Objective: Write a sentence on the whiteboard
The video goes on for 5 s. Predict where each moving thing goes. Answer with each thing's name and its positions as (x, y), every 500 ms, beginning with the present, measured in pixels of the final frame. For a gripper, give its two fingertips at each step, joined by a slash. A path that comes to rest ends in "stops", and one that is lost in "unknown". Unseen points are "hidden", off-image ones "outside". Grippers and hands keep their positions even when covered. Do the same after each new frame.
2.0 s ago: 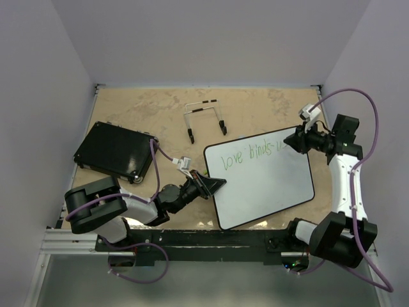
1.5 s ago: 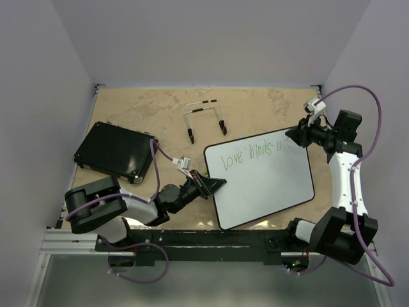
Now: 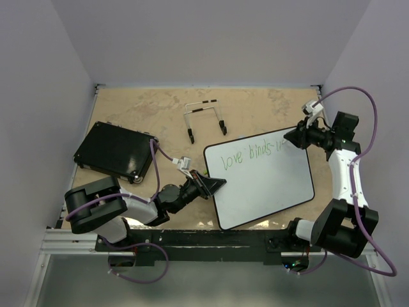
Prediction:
green marker: (290, 137) (291, 138) (291, 143) (290, 141) (297, 138) (303, 138) (304, 137) (302, 135) (299, 132) (296, 136) (296, 138)
robot's right gripper: (285, 135)/(287, 134) (287, 137)/(289, 136) (285, 142)/(287, 140) (285, 139)/(287, 138) (292, 135)/(294, 133) (301, 137)/(303, 135) (300, 135)/(302, 134) (297, 133)/(299, 132) (295, 130)/(297, 129) (291, 133)/(292, 131) (292, 137)/(294, 136)

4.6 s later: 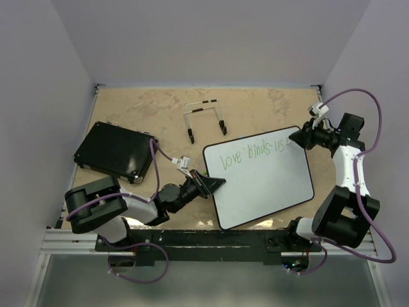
green marker: (295, 138) (297, 138) (298, 134) (299, 132) (301, 134) (304, 128) (305, 124) (302, 133) (304, 133) (307, 125) (306, 126)
robot's right gripper: (290, 136)/(291, 135) (293, 136)/(295, 135) (294, 130)/(296, 129) (294, 131)/(296, 130) (297, 137)/(299, 135) (300, 125)/(302, 123) (301, 121)/(303, 120) (298, 132)/(300, 131) (300, 131)/(302, 130) (304, 121)/(306, 119) (303, 122)/(305, 121)

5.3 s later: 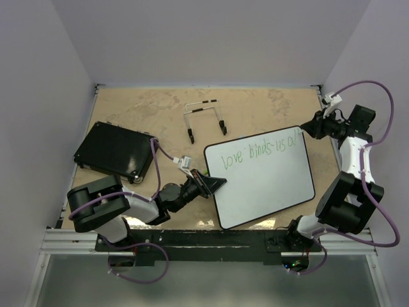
black-framed whiteboard: (260, 176) (260, 176) (260, 176) (262, 173) (263, 169) (264, 161) stops
green marker: (306, 127) (306, 132) (308, 131) (294, 136) (272, 152) (258, 156) (258, 158) (257, 158) (257, 158) (255, 158) (252, 156)
robot's left gripper: (225, 179)/(226, 179) (225, 179)/(226, 179) (226, 179)/(226, 179) (227, 178)/(227, 178) (230, 171)/(230, 171) (233, 164)/(233, 164) stops
robot's right gripper: (302, 126)/(304, 124) (301, 134)/(303, 132) (305, 128)/(307, 126) (281, 142)/(282, 139) (266, 151)/(267, 149) (252, 155)/(252, 152) (252, 157)/(253, 154) (252, 159)/(253, 156) (250, 162)/(251, 159) (251, 155)/(252, 152) (244, 155)/(245, 152)

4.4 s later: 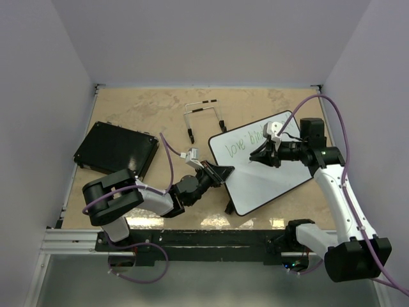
green marker: (256, 158) (253, 157) (250, 155) (249, 156) stops
robot's right gripper: (250, 157)/(251, 154) (247, 154)/(248, 151) (244, 154)/(245, 151) (244, 155)/(245, 152) (243, 156)/(243, 154) (242, 159)/(242, 156) (243, 155)/(244, 153) (242, 155)/(243, 153) (240, 158)/(241, 156) stops

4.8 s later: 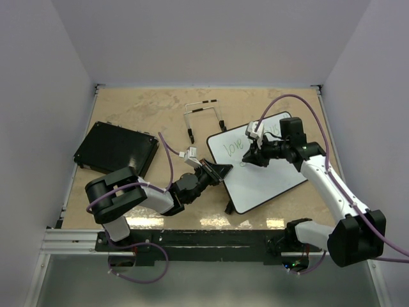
green marker: (249, 160) (248, 157) (247, 155) (246, 153) (245, 154) (247, 152) (247, 152) (247, 154) (247, 157) (248, 162) (249, 158)
robot's right gripper: (243, 159)/(243, 157) (237, 165)/(237, 163) (237, 159)/(237, 156) (240, 152)/(241, 150) (239, 153)/(240, 151) (241, 150)/(242, 148) (240, 149)/(241, 146) (239, 148)/(240, 146) (240, 154)/(241, 152) (242, 162)/(243, 160) (244, 156)/(245, 154)

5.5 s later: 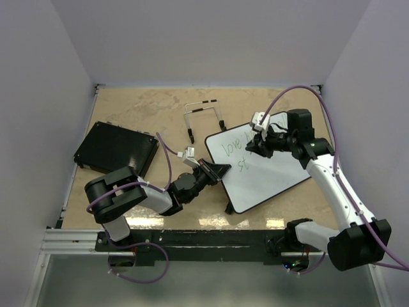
green marker: (252, 149) (251, 153) (250, 152) (248, 153) (248, 155) (249, 156) (249, 157) (250, 153) stops
robot's right gripper: (247, 147)/(248, 145) (246, 151)/(247, 148) (245, 150)/(246, 148) (243, 151)/(244, 149) (243, 153)/(244, 151) (245, 159)/(245, 157) (244, 159)/(244, 156) (244, 149)/(245, 147) (246, 151)/(247, 149) (245, 154)/(246, 151) (246, 147)/(247, 145)

